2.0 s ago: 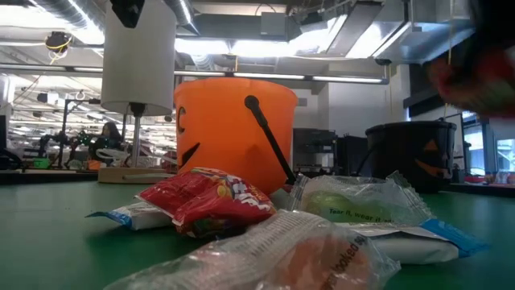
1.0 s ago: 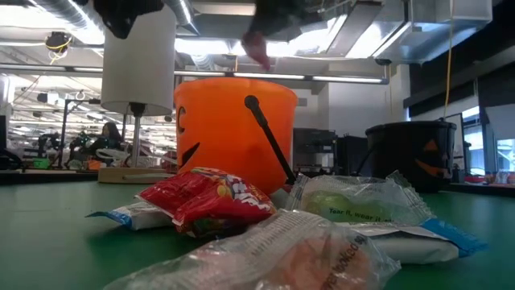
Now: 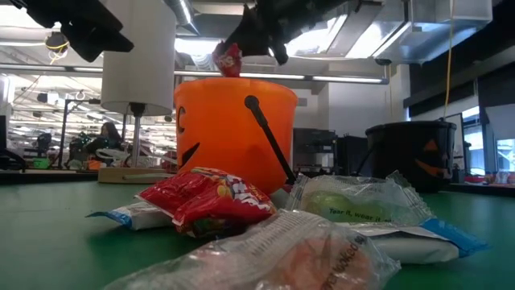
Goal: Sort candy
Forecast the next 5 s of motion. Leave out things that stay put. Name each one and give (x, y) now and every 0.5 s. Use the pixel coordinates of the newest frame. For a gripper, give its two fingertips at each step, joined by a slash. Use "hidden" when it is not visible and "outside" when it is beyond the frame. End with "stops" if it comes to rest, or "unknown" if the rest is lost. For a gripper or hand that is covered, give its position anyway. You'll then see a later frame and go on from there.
robot's left gripper: (131, 47)/(119, 30) (137, 47)/(128, 31) (138, 46)/(131, 31) (140, 44)/(133, 28) stops
robot's right gripper: (221, 53)/(222, 53) (222, 52)/(228, 59) (247, 24)/(253, 32) outside outside outside outside outside outside outside (438, 94)/(438, 95)

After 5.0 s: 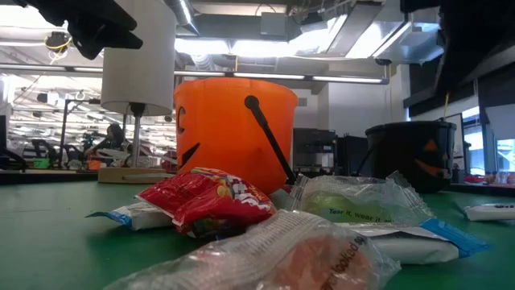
white and blue chocolate bar: (489, 212) (489, 213) (490, 217) (488, 219) (488, 219) (480, 202) (452, 126) hidden (360, 67) (394, 89) hidden
robot's right gripper: (438, 94)/(438, 95) (511, 203)/(487, 202) outside/(494, 220) outside/(502, 212) outside outside (483, 139)/(470, 136) outside (359, 68)/(363, 70) (395, 94)/(404, 95) (382, 86)/(397, 96)

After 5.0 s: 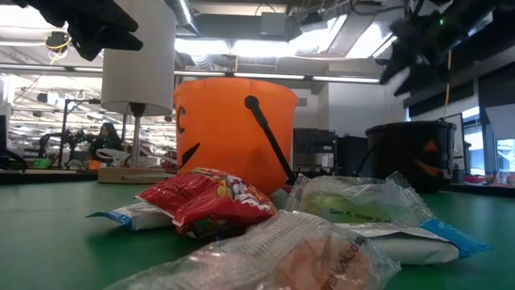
green gummy in clear wrapper: (356, 203) (356, 203) (351, 203) (346, 203) (333, 162) (315, 38) hidden (262, 73) hidden hidden hidden
orange gummy in clear wrapper: (275, 259) (275, 259) (291, 261) (307, 262) (314, 263) stops
robot's right gripper: (382, 86)/(397, 96) (375, 6)/(373, 35) (368, 45)/(347, 81) (402, 217)/(363, 206) (383, 206)/(381, 206) (338, 35)/(338, 35) (276, 28)/(276, 28) (269, 71)/(270, 72) (270, 25)/(272, 37) outside outside

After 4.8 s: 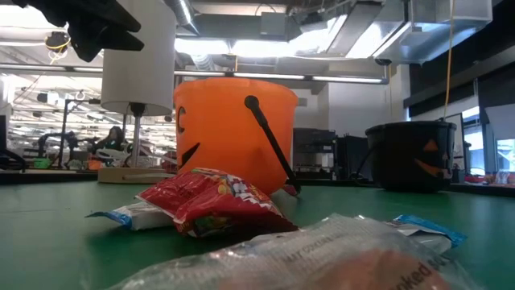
orange gummy in clear wrapper: (314, 263) (314, 263) (321, 237) (327, 212) (334, 187) hidden hidden hidden hidden hidden hidden
robot's right gripper: outside outside/(361, 31) (443, 117)/(334, 132) (412, 263)/(332, 233) (375, 218)/(371, 217) outside (254, 47)/(254, 47) (256, 92)/(258, 94) (273, 32)/(277, 44) outside outside

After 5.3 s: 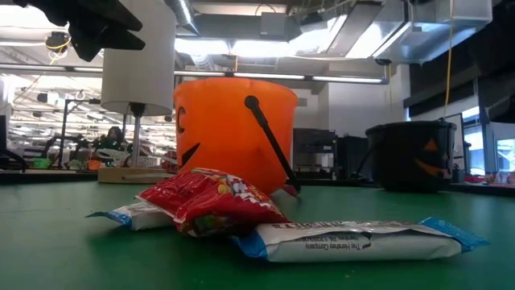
robot's right gripper: outside outside outside outside (496, 122)/(496, 122) (389, 60)/(389, 60) (411, 73)/(411, 73) (409, 76)/(413, 77) (502, 40)/(492, 52) outside outside

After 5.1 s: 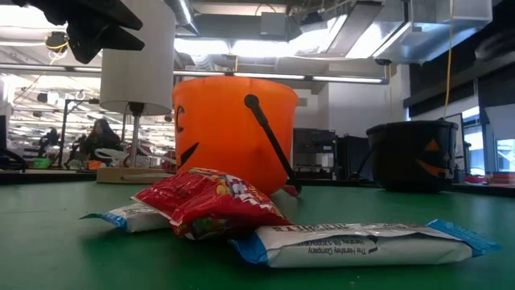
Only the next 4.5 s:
reddish wrapped candy: hidden (426, 120) (305, 74) hidden hidden hidden hidden hidden hidden hidden
robot's left gripper: (143, 45)/(141, 28) (143, 45)/(141, 27) (143, 44)/(141, 26) (143, 45)/(141, 27) (141, 49)/(139, 32) (140, 53)/(137, 38) stops
robot's right gripper: outside (424, 120)/(423, 120) (279, 70)/(280, 71) (259, 101)/(261, 103) (254, 74)/(260, 85) (415, 12)/(394, 31) outside outside outside outside

